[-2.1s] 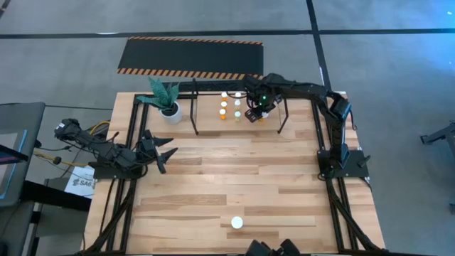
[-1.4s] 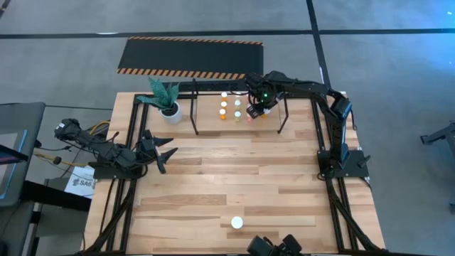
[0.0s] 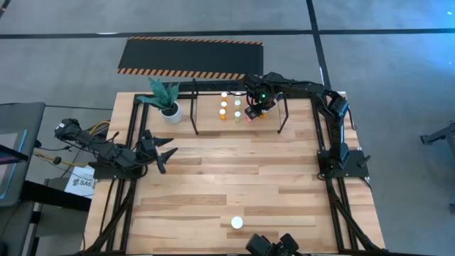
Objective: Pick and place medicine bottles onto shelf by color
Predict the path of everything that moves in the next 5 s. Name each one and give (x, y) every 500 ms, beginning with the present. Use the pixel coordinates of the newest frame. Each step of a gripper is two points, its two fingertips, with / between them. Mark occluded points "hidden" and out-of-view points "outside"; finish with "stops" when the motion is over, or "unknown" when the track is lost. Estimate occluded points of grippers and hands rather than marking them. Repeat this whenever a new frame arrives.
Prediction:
robot's right gripper: (256, 116)/(263, 111) (256, 113)/(263, 109) (256, 113)/(264, 109) (256, 114)/(268, 109) (256, 115)/(270, 109) (258, 120)/(273, 114) (256, 125)/(271, 119) (258, 129)/(272, 120) (257, 131)/(270, 121) (253, 143)/(267, 133) (244, 168)/(261, 163)

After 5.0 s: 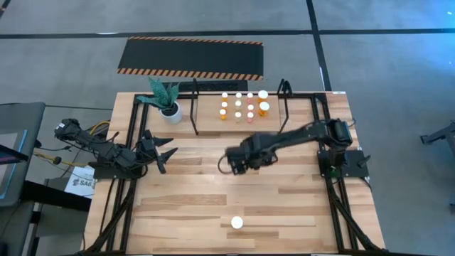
large orange pill bottle: (237, 223) (237, 223) (237, 223) hidden hidden hidden hidden hidden hidden hidden (259, 127)
robot's right gripper: (244, 168)/(261, 163) (240, 193)/(258, 192) (233, 208)/(252, 209) (228, 221)/(246, 216) (232, 227)/(249, 219) (233, 226)/(247, 220) (233, 225)/(245, 221) (235, 221)/(246, 218) (241, 199)/(252, 194) (246, 161)/(255, 155) (256, 132)/(266, 128)

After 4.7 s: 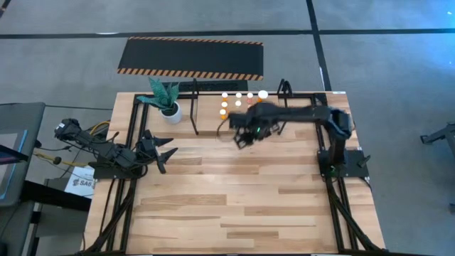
robot's right gripper: (250, 146)/(259, 141) (255, 130)/(264, 125) (255, 129)/(263, 124) (256, 125)/(265, 121) (258, 124)/(267, 120) (258, 124)/(267, 120) (258, 125)/(268, 122) (259, 123)/(268, 120) (257, 123)/(269, 120) stops

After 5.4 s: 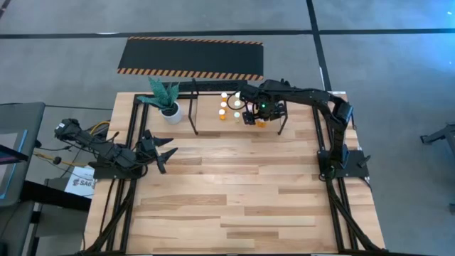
robot's right gripper: (255, 125)/(272, 121) (255, 125)/(272, 121) (254, 126)/(271, 121) (257, 127)/(272, 120) (259, 128)/(273, 121) (258, 128)/(273, 120) (261, 128)/(275, 118) (259, 126)/(273, 115) (266, 130)/(281, 118) (271, 144)/(277, 128) (272, 137)/(278, 122)

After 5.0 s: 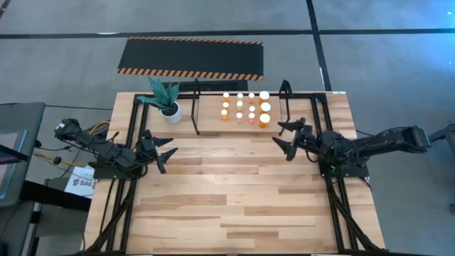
robot's right gripper: (272, 137)/(278, 122) (272, 132)/(279, 117) (274, 133)/(280, 118) (274, 133)/(280, 118) (277, 134)/(283, 119) (285, 131)/(292, 117) stops

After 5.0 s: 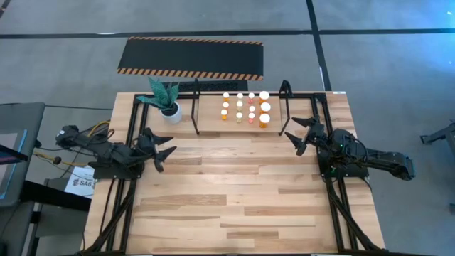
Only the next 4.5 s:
robot's left gripper: (173, 138)/(177, 146) (173, 134)/(176, 143) (172, 129)/(175, 137) (171, 124)/(175, 131) stops

